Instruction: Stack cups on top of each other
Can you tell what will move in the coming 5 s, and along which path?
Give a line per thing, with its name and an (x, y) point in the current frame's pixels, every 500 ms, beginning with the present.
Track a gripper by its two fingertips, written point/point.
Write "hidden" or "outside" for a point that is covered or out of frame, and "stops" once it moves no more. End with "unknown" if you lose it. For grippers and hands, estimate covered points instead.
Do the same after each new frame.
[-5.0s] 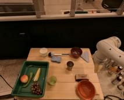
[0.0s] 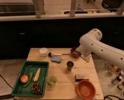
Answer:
robot's right gripper: (87, 62)/(77, 51) (87, 60)/(76, 50) (86, 59)/(75, 49) (86, 58)/(75, 48) (86, 56)/(75, 47) (86, 56)/(75, 47) (87, 55)/(76, 46) stops

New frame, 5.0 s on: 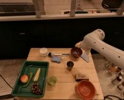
robot's right gripper: (87, 55)/(76, 47) (87, 55)/(76, 47) (87, 55)/(76, 48) (86, 55)/(75, 48) (86, 56)/(75, 49) (85, 57)/(74, 51) (84, 59)/(74, 52) (83, 61)/(72, 55) (82, 63)/(72, 57) (82, 64)/(72, 59) (83, 65)/(72, 60)

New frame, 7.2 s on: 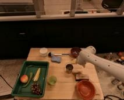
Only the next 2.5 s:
robot's right gripper: (84, 67)/(72, 65) (83, 68)/(71, 66) (83, 66)/(71, 64) (82, 67)/(70, 65) (80, 68)/(67, 68) (79, 69)/(66, 69)

